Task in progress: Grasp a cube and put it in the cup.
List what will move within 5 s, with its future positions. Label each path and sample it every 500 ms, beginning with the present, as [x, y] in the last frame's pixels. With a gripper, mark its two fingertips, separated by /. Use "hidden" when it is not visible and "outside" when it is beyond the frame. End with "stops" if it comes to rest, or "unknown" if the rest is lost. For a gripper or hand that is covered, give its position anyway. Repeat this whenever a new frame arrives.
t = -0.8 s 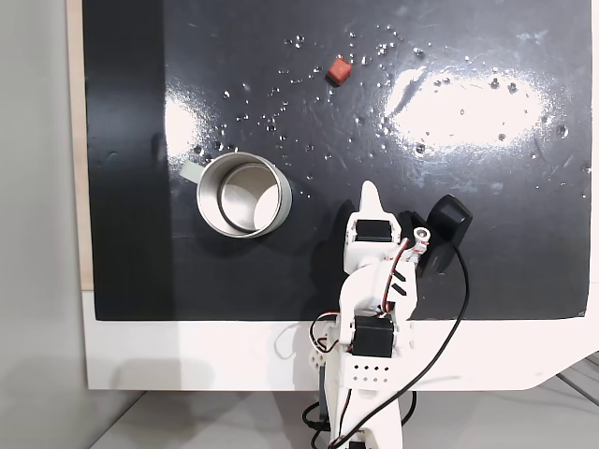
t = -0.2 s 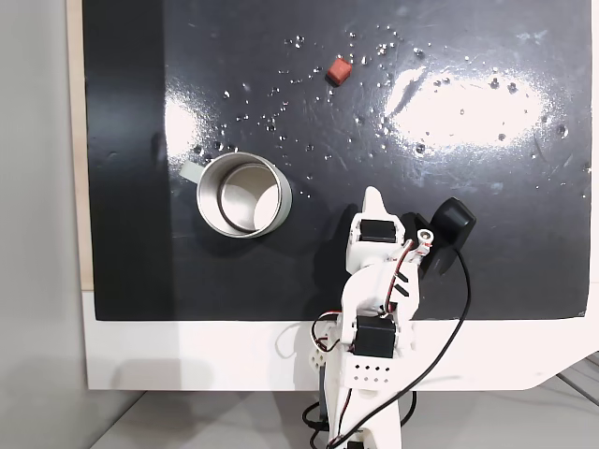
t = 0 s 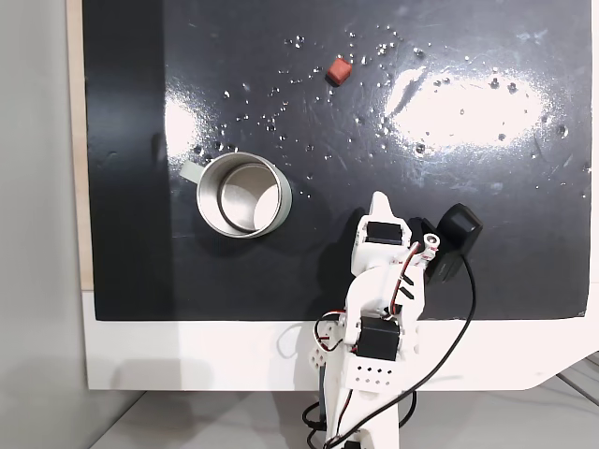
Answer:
gripper: [382, 196]/[382, 196] [408, 159]/[408, 159] [423, 99]/[423, 99] [413, 71]/[413, 71] [391, 58]/[391, 58] [363, 53]/[363, 53] [358, 51]/[358, 51] [354, 46]/[348, 41] [359, 58]/[324, 18] [361, 84]/[332, 49] [352, 92]/[327, 62]

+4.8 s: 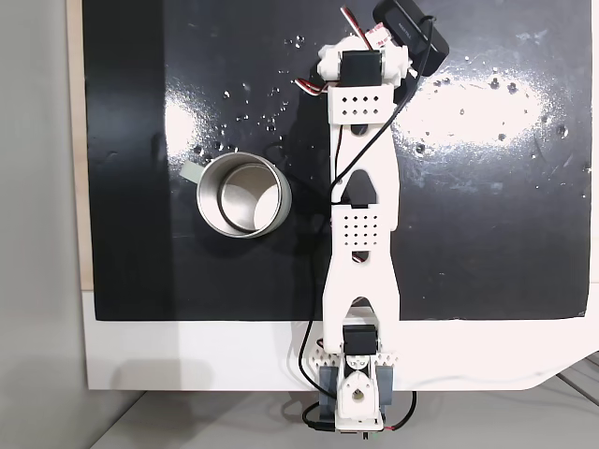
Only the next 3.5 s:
gripper: [355, 91]/[327, 58] [352, 93]/[338, 76] [352, 93]/[346, 86] [360, 60]/[354, 51] [376, 52]/[370, 40] [304, 124]/[295, 115] [289, 176]/[281, 169] [272, 199]/[264, 194]

